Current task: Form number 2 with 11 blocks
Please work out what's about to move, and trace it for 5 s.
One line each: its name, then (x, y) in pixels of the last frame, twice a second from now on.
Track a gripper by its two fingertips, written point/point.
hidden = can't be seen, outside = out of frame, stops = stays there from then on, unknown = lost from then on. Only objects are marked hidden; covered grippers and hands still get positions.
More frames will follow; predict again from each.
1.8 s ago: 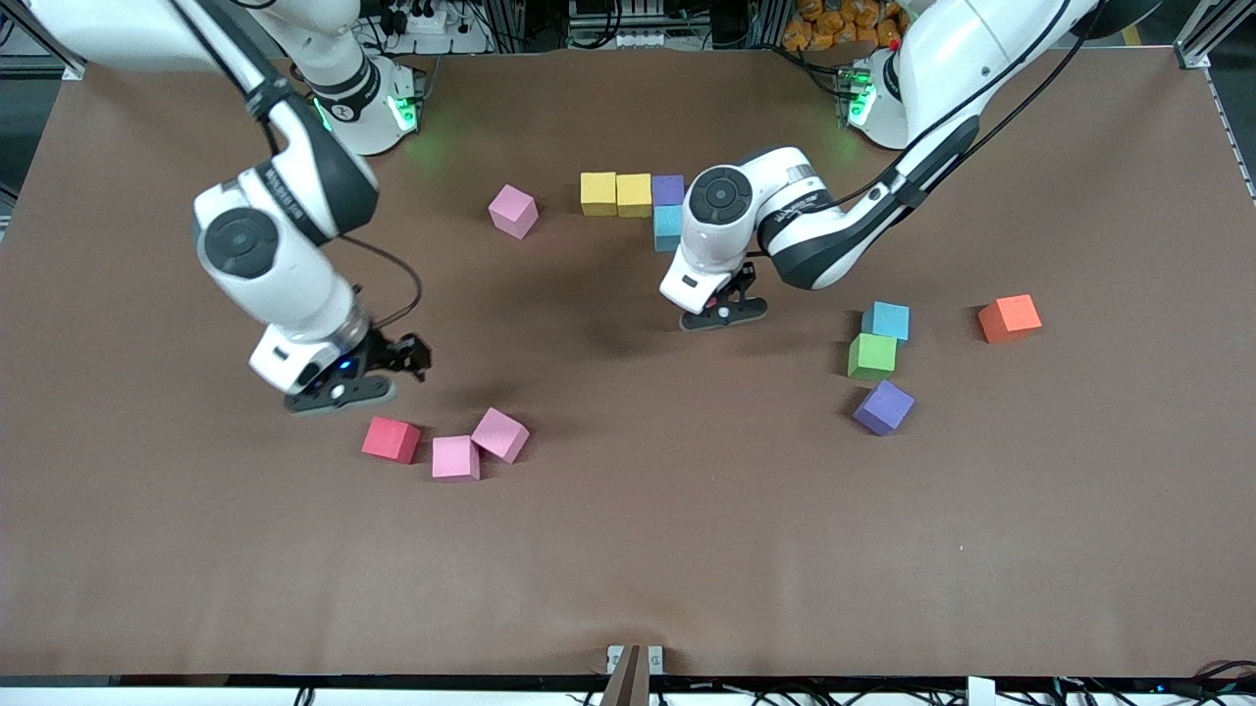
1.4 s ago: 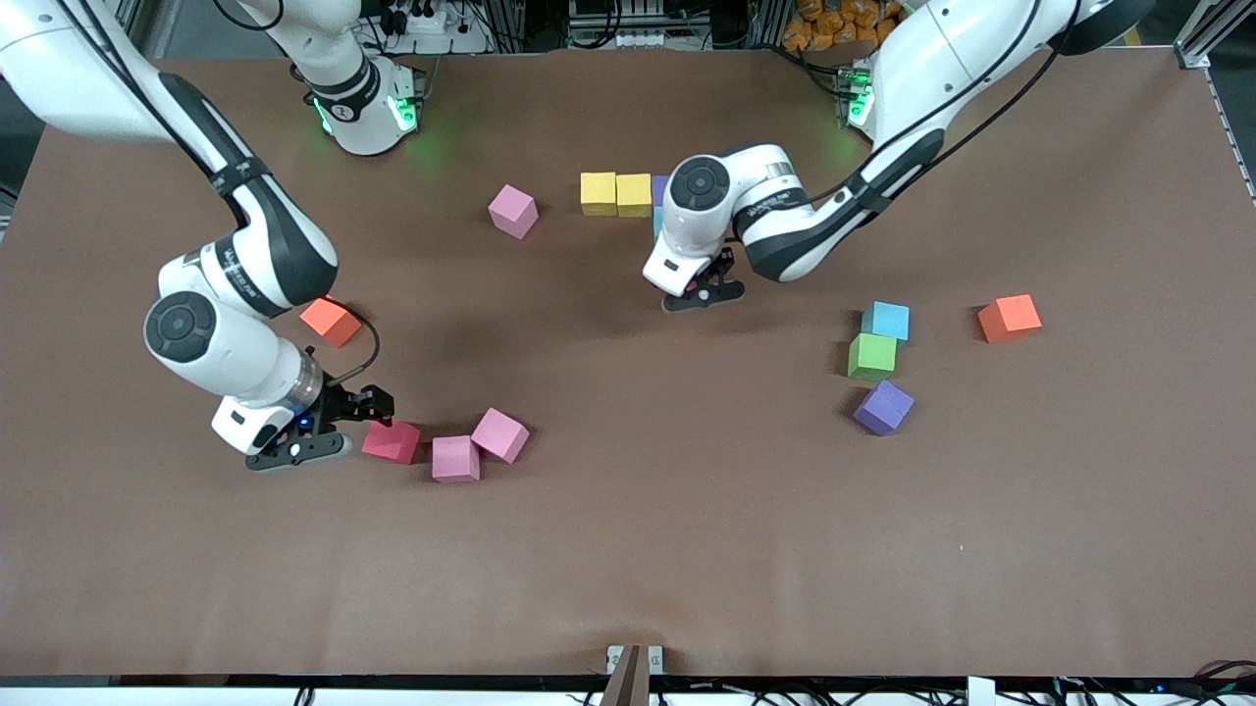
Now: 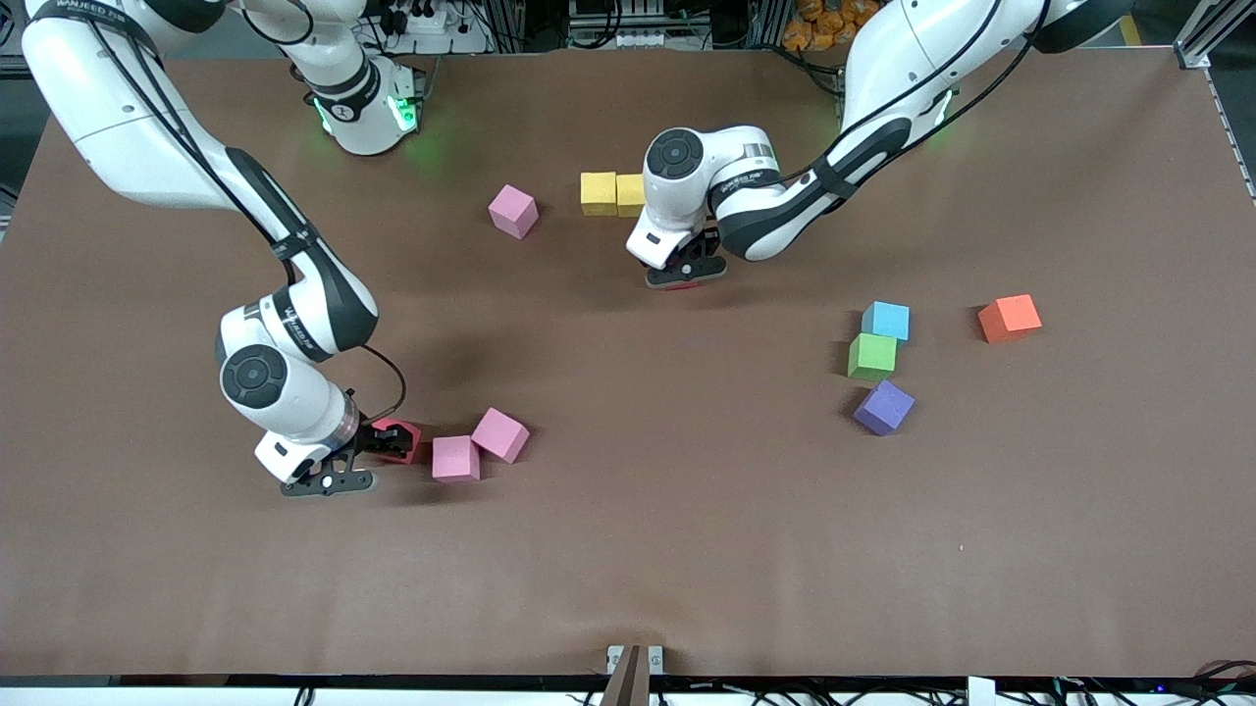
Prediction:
red block: (396, 439) (396, 441) (395, 442) (395, 443) (395, 443) (395, 443) (395, 443) (395, 443) (396, 442) (409, 438) (464, 407)
robot's left gripper: (661, 268)/(691, 262) (658, 263)/(687, 258) (660, 259)/(689, 254) (659, 259)/(688, 255) (658, 259)/(687, 255) (648, 256)/(692, 249) (647, 262)/(694, 252) (648, 290)/(698, 278) (691, 350)/(745, 341) (777, 397)/(834, 392) (847, 409)/(906, 415)
robot's right gripper: (350, 459)/(399, 454) (346, 456)/(394, 456) (344, 455)/(395, 456) (352, 459)/(405, 443) (337, 471)/(380, 431) (371, 457)/(401, 410) (359, 468)/(385, 419) (366, 462)/(391, 414) (384, 456)/(402, 419) (386, 456)/(400, 425) (463, 426)/(470, 393)

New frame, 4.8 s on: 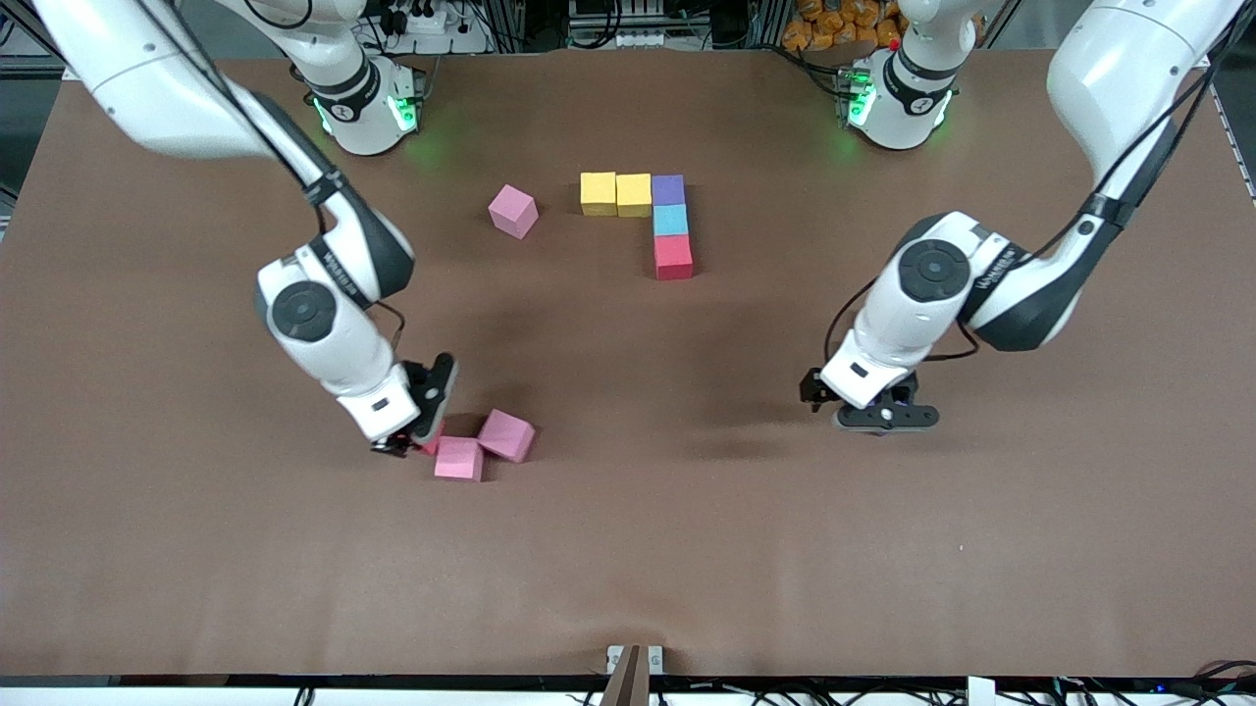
red block: (422, 435) (506, 379) (564, 327) (608, 288) (623, 270) (629, 267) stops
purple block: (883, 408) (883, 408) (883, 408) (883, 408) (883, 408) (883, 408) (881, 410) (879, 412) (878, 414) (895, 428) (906, 435)
robot's left gripper: (816, 408)/(874, 407) (863, 404)/(920, 414) (879, 395)/(932, 416) (872, 390)/(923, 414) (874, 388)/(923, 414) (867, 386)/(915, 412) (867, 384)/(912, 412) (872, 388)/(903, 409) (873, 395)/(900, 414) (891, 408)/(919, 425) (901, 413)/(932, 429)
robot's right gripper: (411, 448)/(423, 416) (503, 395)/(508, 362) (572, 337)/(576, 306) (609, 300)/(612, 270) (633, 277)/(633, 248) (633, 282)/(634, 254) (637, 277)/(637, 250) stops

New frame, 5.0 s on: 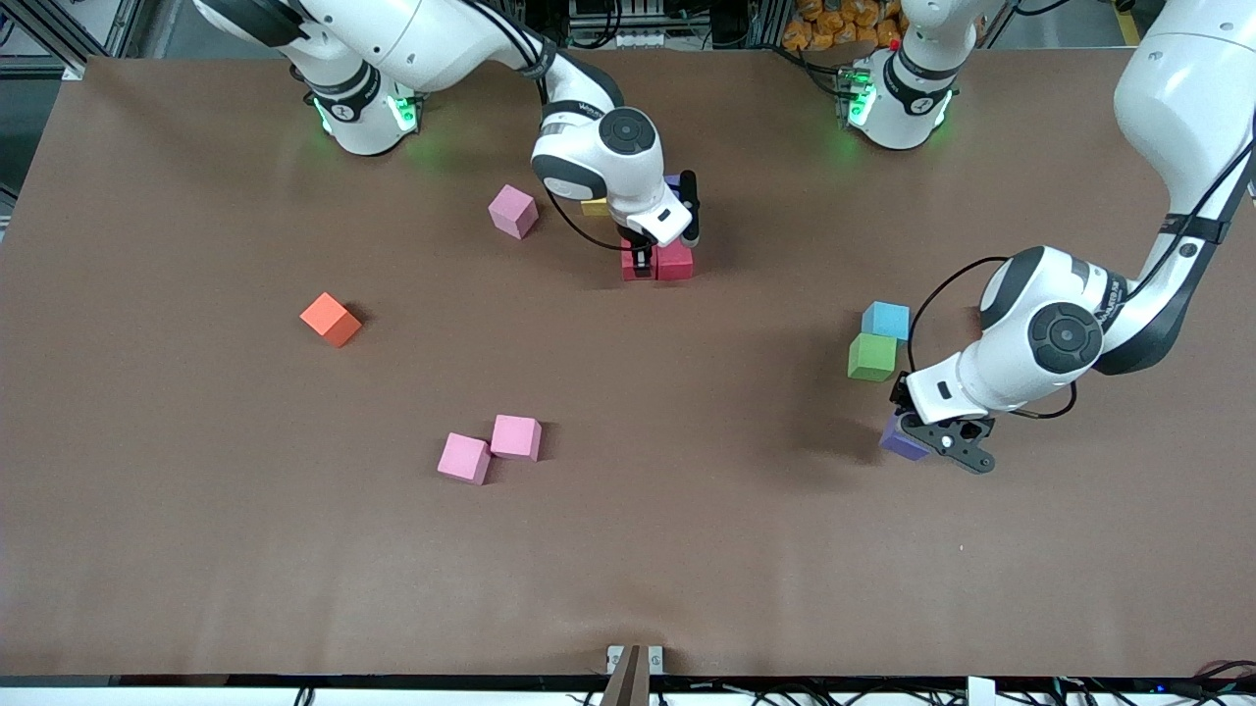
purple block: (907, 435) (904, 418) (901, 400) (874, 375) (841, 351) (806, 330) (764, 308) (700, 286) (660, 268) (636, 258) (612, 248)
robot's left gripper: (902, 413)/(933, 428) (916, 414)/(949, 424) (896, 387)/(931, 387) (853, 364)/(885, 352) (826, 350)/(852, 330) (801, 337)/(821, 310) (743, 314)/(756, 283) (677, 292)/(684, 260) (643, 280)/(643, 250) (621, 266)/(620, 236) (593, 263)/(594, 235)
robot's right gripper: (644, 273)/(643, 245) (644, 273)/(643, 246) (644, 275)/(643, 246) (644, 277)/(643, 244) (643, 279)/(642, 244) (635, 271)/(635, 234) (558, 290)/(567, 249) (401, 388)/(435, 340) (326, 452)/(369, 404) (351, 489)/(391, 442) (398, 482)/(430, 433)

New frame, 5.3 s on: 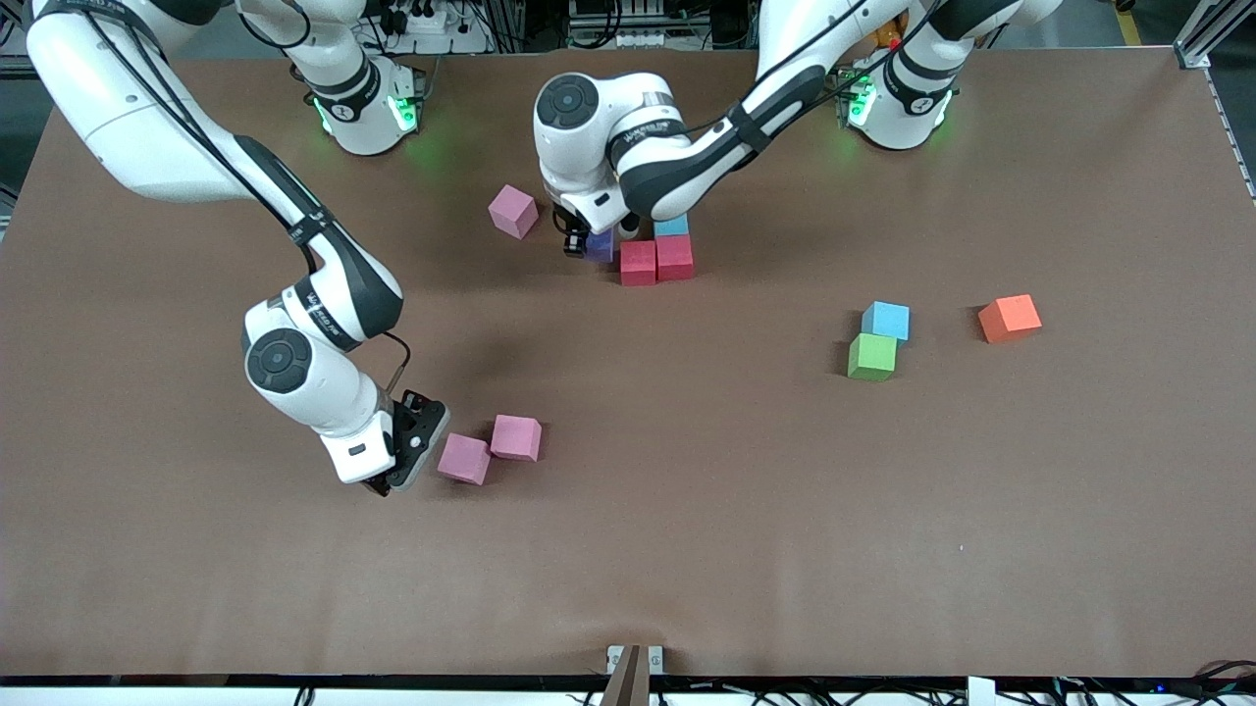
robot's left gripper: (579, 251)/(582, 224) (579, 265)/(582, 239) (575, 271)/(578, 245) (580, 272)/(582, 246) (584, 278)/(586, 252) (586, 278)/(588, 252) (588, 278)/(589, 252) (588, 276)/(589, 250) (587, 281)/(590, 238) (582, 278)/(584, 232) (599, 287)/(601, 239)
robot's right gripper: (402, 483)/(431, 433) (397, 485)/(432, 438) (386, 475)/(437, 450) (392, 466)/(445, 461) (397, 463)/(447, 471) (426, 455)/(476, 464) (426, 458)/(476, 467) (431, 457)/(481, 466) (427, 463)/(477, 472) (435, 459)/(484, 469) (443, 461)/(478, 469)

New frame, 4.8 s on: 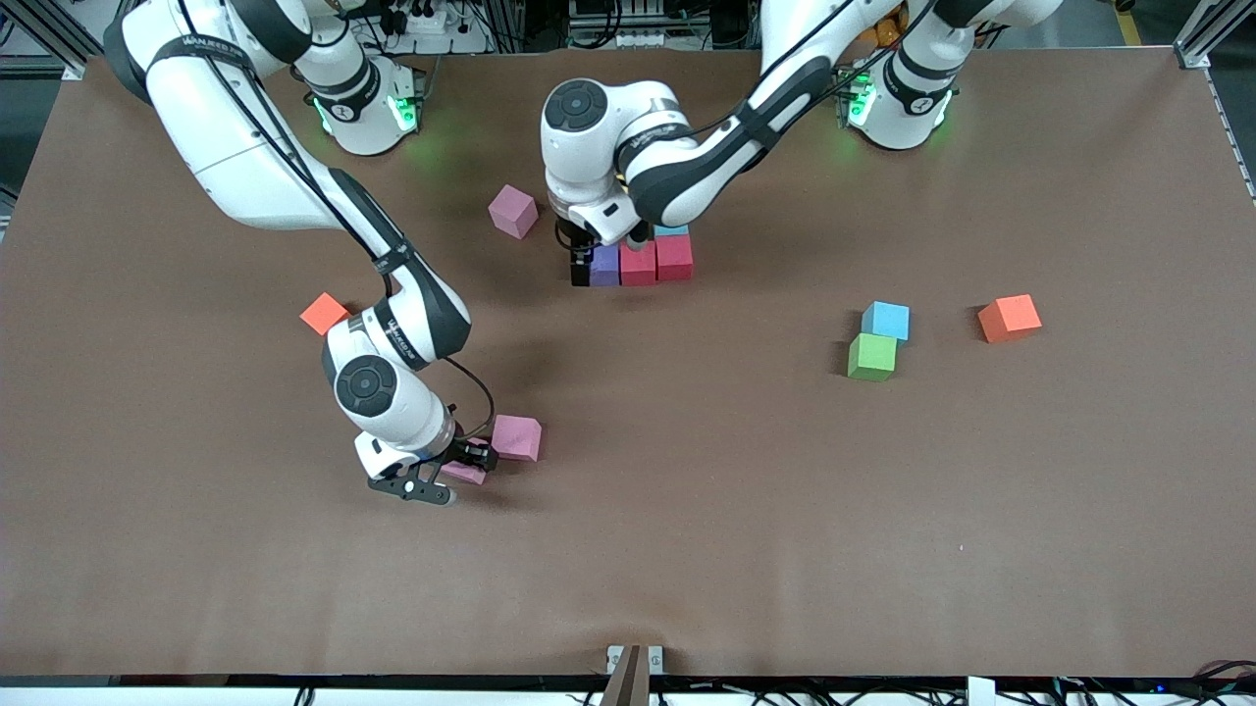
pink block: (467, 459) (461, 463) (470, 442) (522, 402) hidden hidden hidden hidden hidden (605, 298) (605, 298)
robot's left gripper: (582, 281)/(584, 234) (642, 304)/(646, 253) (712, 352)/(735, 300) (806, 381)/(845, 333) (918, 373)/(975, 341) (950, 362)/(1012, 342) (915, 363)/(973, 353) (879, 364)/(935, 358) (859, 360)/(914, 357) (846, 359)/(900, 360) (845, 354)/(898, 357)
robot's right gripper: (444, 459)/(484, 467) (442, 467)/(473, 474) (441, 446)/(476, 452) (539, 374)/(575, 373) (584, 342)/(617, 338) (590, 341)/(623, 339) (585, 334)/(617, 330) (587, 323)/(618, 318) (587, 313)/(618, 308) stops

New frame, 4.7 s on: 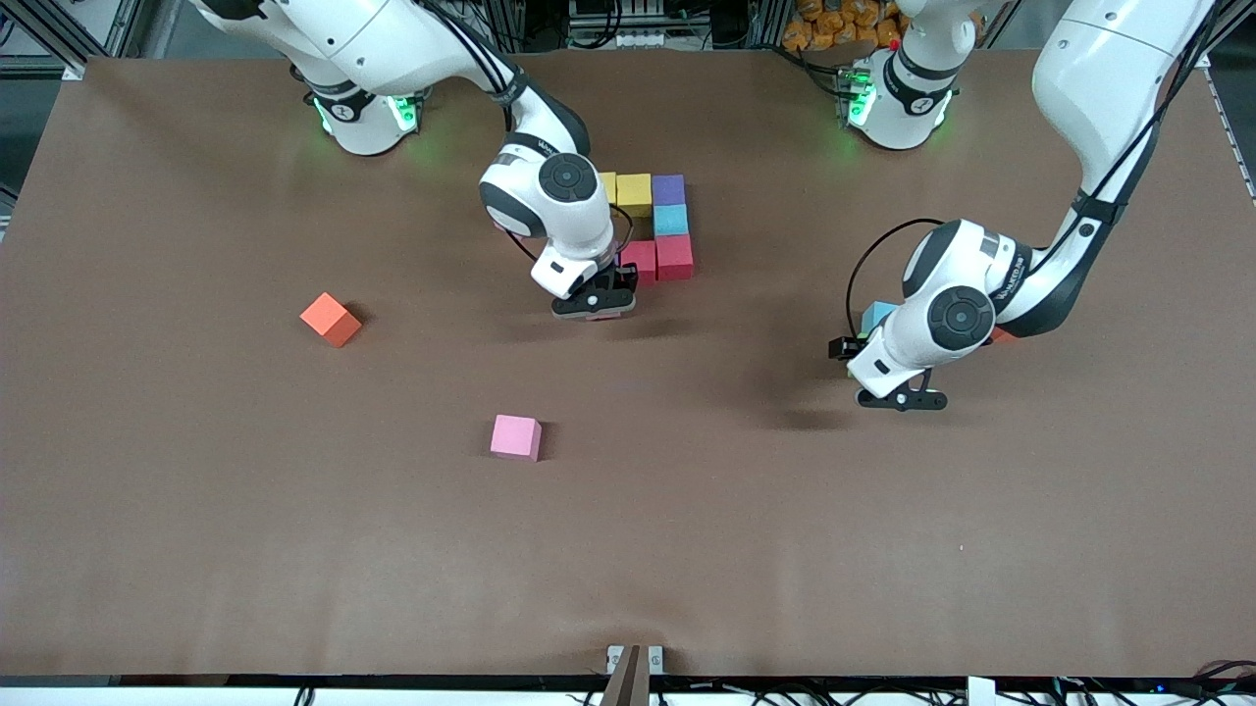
green block: (871, 357) hidden hidden hidden hidden hidden (891, 386) (862, 388) hidden hidden hidden
robot's left gripper: (843, 357)/(896, 358) (845, 354)/(898, 357) (848, 353)/(900, 357) (848, 352)/(900, 358) (851, 353)/(898, 358) (868, 359)/(900, 361) (879, 380)/(910, 382) (852, 382)/(885, 386) (814, 381)/(847, 386) (768, 370)/(801, 376) (702, 366)/(734, 369)
robot's right gripper: (585, 306)/(615, 302) (584, 304)/(615, 302) (585, 303)/(615, 301) (586, 300)/(616, 298) (584, 300)/(614, 298) (585, 301)/(615, 299) (584, 301)/(618, 299) (583, 301)/(619, 299) (580, 303)/(625, 299) (540, 320)/(595, 321) (452, 377)/(507, 385)

